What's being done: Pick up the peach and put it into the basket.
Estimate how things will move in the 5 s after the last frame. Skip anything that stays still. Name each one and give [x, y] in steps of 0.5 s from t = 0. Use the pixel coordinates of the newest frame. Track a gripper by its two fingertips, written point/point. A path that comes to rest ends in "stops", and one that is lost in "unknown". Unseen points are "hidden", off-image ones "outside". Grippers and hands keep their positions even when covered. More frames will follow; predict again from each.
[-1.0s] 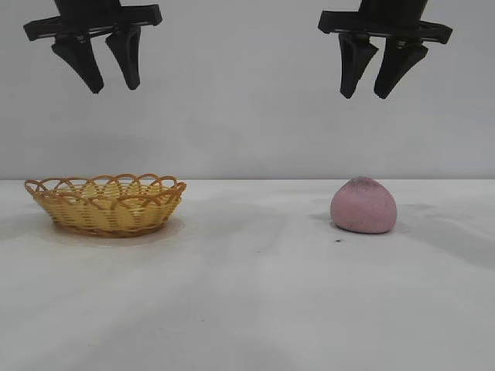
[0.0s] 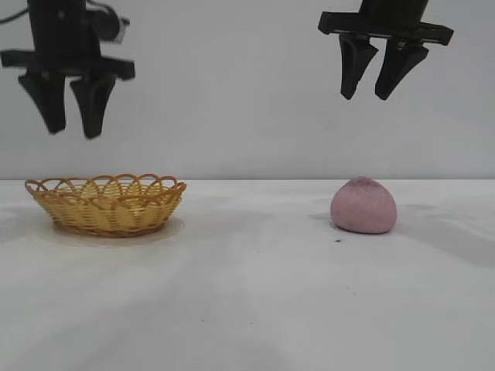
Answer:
yellow wicker basket: [107, 206] [110, 205] [138, 194] [192, 163] [178, 215] [173, 224] stops
left gripper: [56, 132]/[92, 138] [48, 181]/[81, 187] [73, 180]/[81, 180] [107, 152]/[119, 145] [79, 198]/[97, 190] [38, 212]/[76, 200] [0, 173]/[37, 167] outside outside outside outside
right gripper: [347, 99]/[382, 99] [347, 102]/[382, 102] [348, 116]/[383, 117] [350, 118]/[384, 118] [349, 118]/[384, 118] [348, 118]/[384, 119] [348, 118]/[384, 119] [346, 118]/[381, 120] [343, 117]/[379, 119] [343, 117]/[379, 120] [351, 129]/[388, 132]

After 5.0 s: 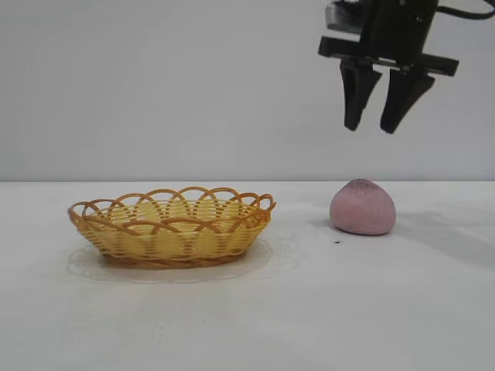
pink peach: [364, 206] [362, 213] [253, 122] [201, 187] [193, 208] stops
right gripper: [351, 129]/[388, 132] [368, 197]/[382, 198] [253, 106]/[267, 100] [191, 171]/[216, 169] [201, 142]/[245, 148] [364, 136]/[416, 142] [456, 116]/[490, 121] outside outside outside outside

